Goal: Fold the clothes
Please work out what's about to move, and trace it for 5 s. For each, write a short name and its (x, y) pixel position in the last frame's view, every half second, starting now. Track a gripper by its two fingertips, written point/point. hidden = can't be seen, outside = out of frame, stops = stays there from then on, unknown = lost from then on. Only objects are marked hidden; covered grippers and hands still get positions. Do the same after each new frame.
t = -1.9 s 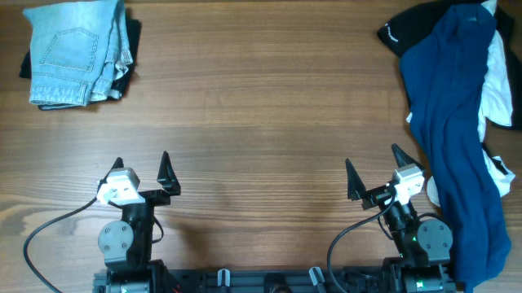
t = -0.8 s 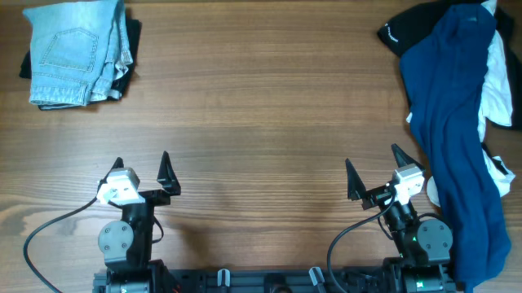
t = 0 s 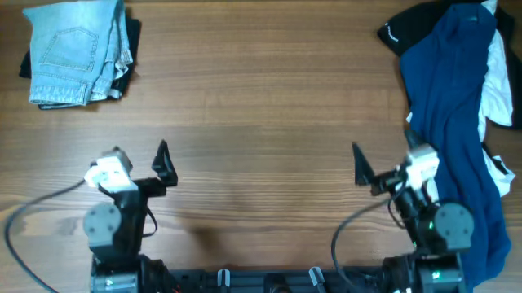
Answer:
blue shirt: (457, 138) (457, 138) (457, 138) (457, 137) (449, 126) (368, 134) (308, 142) (308, 143) (305, 152) (285, 161) (276, 163)
robot's left gripper: (120, 149)/(163, 144) (127, 101)/(166, 89) (129, 101)/(168, 89) (129, 101)/(168, 90) (129, 100)/(168, 89) (111, 98)/(149, 83) (133, 87)/(171, 77) (157, 92)/(194, 86) (136, 74)/(174, 67) (79, 78)/(117, 60) (88, 72)/(126, 58)
robot's right gripper: (356, 143)/(403, 127) (342, 42)/(383, 30) (467, 80)/(492, 99) (463, 87)/(472, 95) (439, 50)/(439, 50) (272, 105)/(273, 104) (317, 80)/(341, 80) (324, 122)/(341, 125) (317, 57)/(318, 57) (236, 93)/(236, 93) (242, 88)/(242, 87)

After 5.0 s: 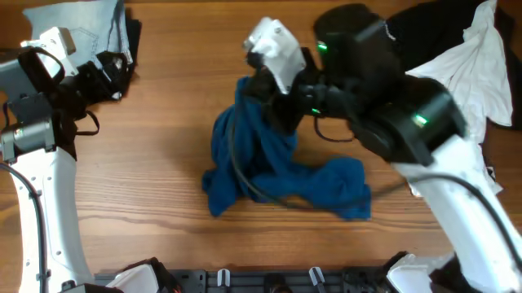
blue shirt: (276, 163) (259, 181) (270, 171) (281, 162) (280, 162) (276, 160) (231, 117) (219, 99) (214, 99) (206, 111) (199, 123)
robot's left gripper: (88, 72)/(126, 58) (82, 81)/(118, 65) (191, 139)/(220, 142) (206, 198)/(228, 192) (204, 188)/(223, 184) (210, 193)/(211, 193) (190, 11)/(190, 10) outside outside outside outside
robot's right gripper: (242, 88)/(242, 87) (181, 172)/(195, 142) (330, 50)/(370, 52) (325, 57)/(363, 57) (325, 56)/(363, 57) (325, 57)/(363, 57) (322, 69)/(353, 69) (267, 111)/(289, 97) (280, 122)/(280, 122) (250, 173)/(268, 149) (257, 163)/(275, 146)

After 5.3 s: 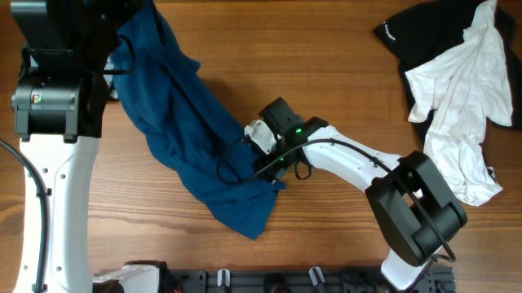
blue shirt: (194, 130) (206, 114) (218, 97) (232, 142) (252, 103) (255, 108) (251, 127) stops
robot's left gripper: outside outside outside outside outside (144, 5)/(144, 5) (144, 84)/(144, 84) (136, 105)/(136, 105) (123, 113)/(155, 98) (132, 69)/(146, 64) (131, 98)/(131, 98)
robot's right gripper: (258, 174)/(273, 156) (282, 142)/(282, 142) (439, 22)/(439, 22) (486, 32)/(486, 32) (366, 5)/(367, 4) (363, 37)/(363, 37) (364, 59)/(365, 59) (371, 83)/(371, 83) (359, 79)/(383, 80) (357, 71)/(381, 73) (356, 71)/(381, 73)

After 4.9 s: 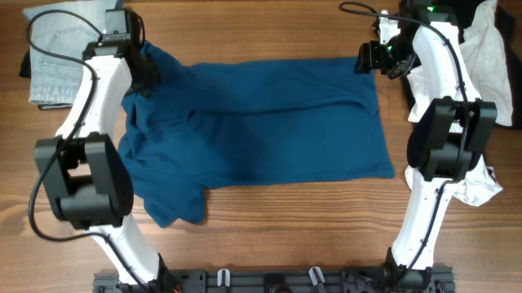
robot's left gripper: (137, 82)/(137, 82) (103, 116)/(131, 102) (131, 140)/(158, 127) (146, 146)/(146, 145) (142, 143)/(142, 143) (142, 143)/(142, 143) (142, 143)/(142, 143) (142, 143)/(142, 142) (142, 143)/(142, 142) (139, 142)/(140, 142) (120, 157)/(153, 142)
robot's right gripper: (356, 71)/(381, 72) (357, 75)/(381, 77) (354, 79)/(378, 82) (354, 77)/(377, 80) (354, 96)/(367, 98) (363, 94)/(376, 95) (342, 93)/(359, 93) (354, 89)/(373, 78) (356, 97)/(376, 86) (374, 98)/(374, 98) (374, 103)/(401, 102)

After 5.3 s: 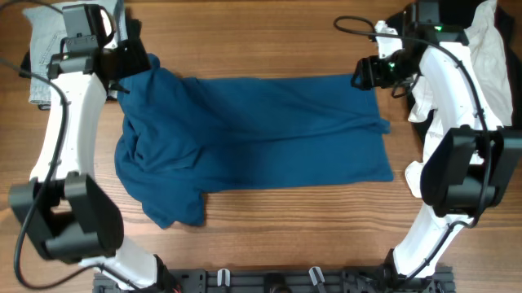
robot's left gripper: (106, 74)/(141, 62) (138, 68)/(138, 67) (111, 86)/(149, 77) (128, 204)/(153, 170) (153, 235)/(167, 207) (151, 229)/(160, 213) (150, 201)/(150, 201) (143, 197)/(143, 197) (137, 177)/(137, 177) (134, 174)/(134, 174) (123, 188)/(123, 188)
robot's right gripper: (356, 84)/(380, 82) (354, 81)/(377, 79) (364, 66)/(400, 73) (383, 99)/(417, 124) (380, 100)/(414, 125) (380, 99)/(414, 124) (380, 98)/(414, 122) (378, 118)/(414, 142) (371, 179)/(386, 194) (375, 171)/(378, 175) (390, 186)/(391, 187)

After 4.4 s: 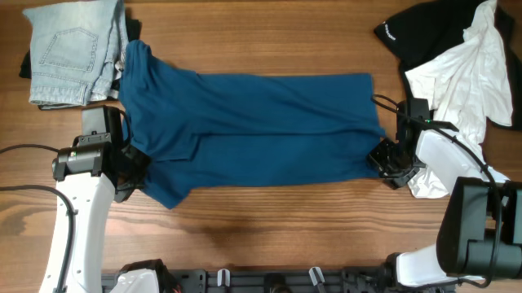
blue shirt: (241, 129) (243, 130) (244, 128) (241, 121) (241, 122) (247, 121) (243, 120) (231, 120) (231, 120) (232, 122) (219, 123)
robot's left gripper: (134, 174)/(134, 174) (124, 180)/(124, 180) (114, 112)/(114, 112) (119, 69)/(120, 68) (120, 115)/(153, 93) (110, 130)/(142, 107) (98, 141)/(129, 115) (101, 139)/(132, 113) (135, 100)/(167, 99) (152, 114)/(178, 113) (169, 120)/(170, 120)
robot's right gripper: (370, 166)/(384, 181) (387, 183)/(387, 183) (384, 138)/(385, 138) (388, 120)/(388, 120) (371, 128)/(400, 141) (389, 137)/(390, 138) (324, 110)/(324, 110) (266, 119)/(298, 116) (288, 103)/(322, 100) (288, 103)/(322, 99) (306, 102)/(307, 102)

